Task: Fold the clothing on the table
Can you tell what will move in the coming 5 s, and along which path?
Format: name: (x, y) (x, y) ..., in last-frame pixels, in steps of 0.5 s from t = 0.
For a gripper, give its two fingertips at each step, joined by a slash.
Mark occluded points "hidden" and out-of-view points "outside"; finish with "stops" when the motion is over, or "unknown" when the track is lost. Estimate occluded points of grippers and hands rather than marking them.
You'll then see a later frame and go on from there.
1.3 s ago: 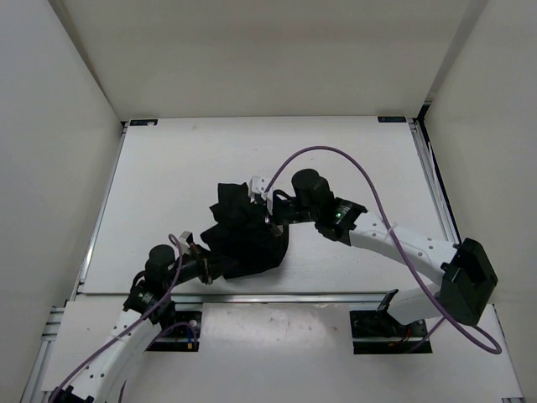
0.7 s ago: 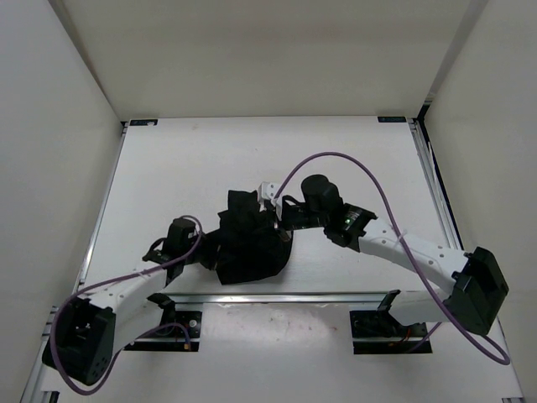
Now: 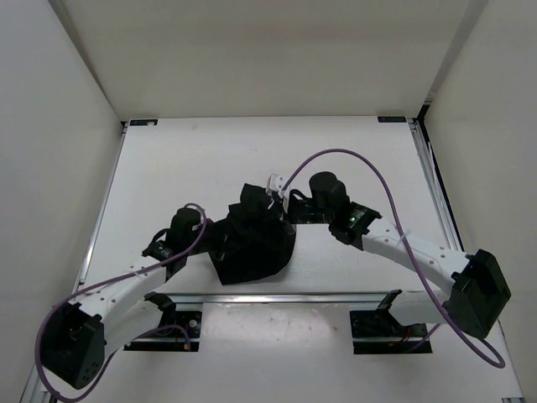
black pleated skirt: (253, 239) (255, 233) (257, 232) (256, 234) (255, 237) (257, 241) (258, 244) (256, 246) (254, 247) (256, 249) (258, 251)
robot's left gripper: (249, 242)/(249, 242) (249, 246)/(249, 246) (244, 252)/(244, 252) (256, 232)/(256, 232) (255, 228)/(255, 228) (247, 219)/(247, 219) (224, 225)/(224, 225) (219, 244)/(219, 244) (262, 237)/(262, 237) (260, 272)/(260, 272) (258, 276)/(258, 276)
robot's right gripper: (258, 220)/(258, 220) (263, 205)/(263, 205) (266, 200)/(266, 200) (265, 206)/(265, 206) (261, 222)/(261, 222) (262, 241)/(262, 241) (253, 260)/(253, 260) (253, 261)/(251, 230) (296, 209)/(296, 209) (298, 234)/(298, 234) (282, 238)/(282, 238)

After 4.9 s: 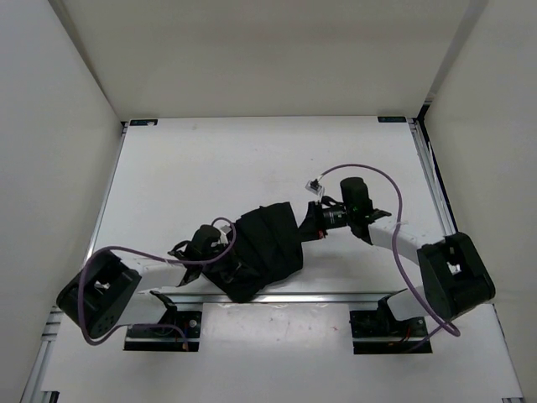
black pleated skirt: (258, 251) (259, 242) (261, 228) (262, 221) (261, 221) (261, 220) (260, 215) (259, 211) stops
robot's left gripper: (258, 275)/(258, 274) (262, 264)/(262, 264) (258, 250)/(258, 250) (256, 225)/(256, 225) (240, 221)/(240, 221) (218, 226)/(225, 219) (208, 234)/(223, 219) (198, 236)/(215, 222) (187, 231)/(208, 220) (192, 235)/(216, 226) (185, 231)/(210, 226)
robot's right gripper: (289, 240)/(289, 240) (273, 247)/(273, 247) (279, 225)/(279, 225) (277, 219)/(277, 219) (263, 229)/(263, 229) (263, 226)/(263, 226) (253, 229)/(253, 229) (255, 235)/(255, 235) (287, 164)/(302, 153) (367, 203)/(393, 199) (369, 221)/(398, 212)

